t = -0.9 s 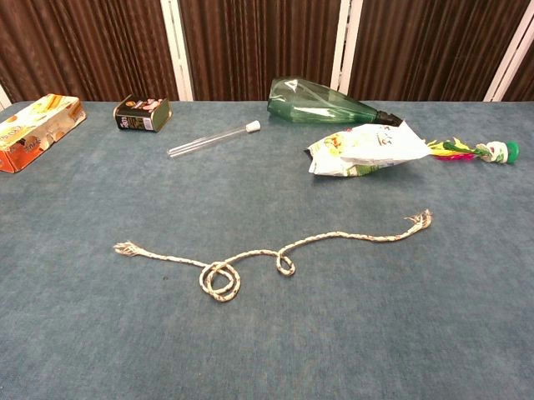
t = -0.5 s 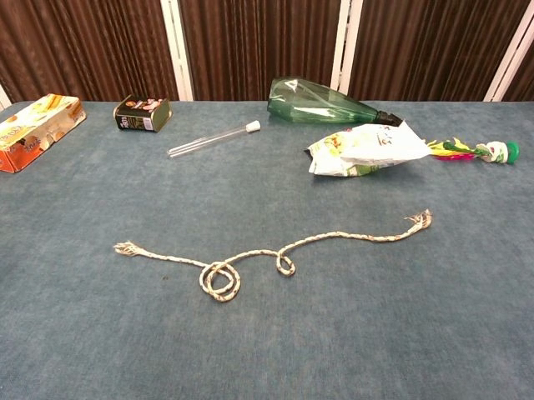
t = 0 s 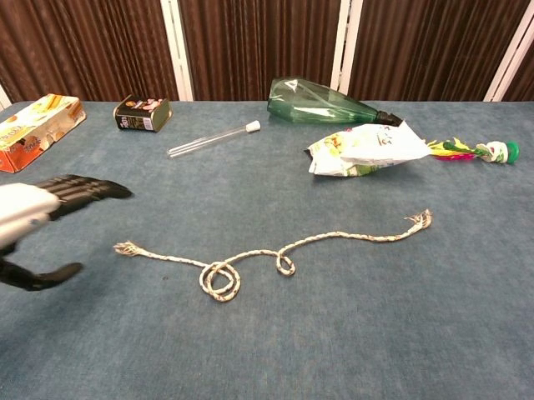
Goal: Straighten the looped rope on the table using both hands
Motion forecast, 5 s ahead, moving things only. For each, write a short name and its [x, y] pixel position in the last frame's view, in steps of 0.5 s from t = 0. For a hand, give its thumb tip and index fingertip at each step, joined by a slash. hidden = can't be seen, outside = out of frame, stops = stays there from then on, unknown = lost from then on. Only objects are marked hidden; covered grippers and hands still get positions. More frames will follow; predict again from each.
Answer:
white braided rope: [267, 253] [267, 253] [267, 253] [266, 253] [264, 252] [260, 252] [257, 252] [257, 252] [257, 252] [256, 249] [271, 221]
left robot hand: [81, 266]/[131, 194] [149, 267]/[179, 236] [141, 258]/[154, 245] [137, 258]/[142, 252] [132, 254]/[135, 249] [117, 248]/[120, 243] [108, 245]/[111, 240] [107, 245]/[110, 240] [106, 244]/[109, 239] [94, 237]/[98, 231] [51, 222]/[55, 217]
right robot hand: outside outside outside outside outside outside [433, 233]/[413, 215] [424, 232]/[415, 221] [420, 230]/[416, 224] [442, 213]/[438, 206] outside

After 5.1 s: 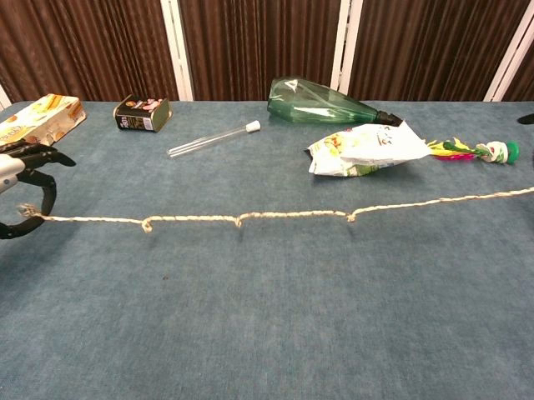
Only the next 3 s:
white braided rope: [275, 214] [275, 207] [278, 235] [280, 236] [282, 231] stops
left robot hand: [42, 219]/[45, 214] [28, 223]/[33, 217] [38, 231]/[42, 226] [44, 236]/[59, 214] [44, 239]/[81, 181] outside outside

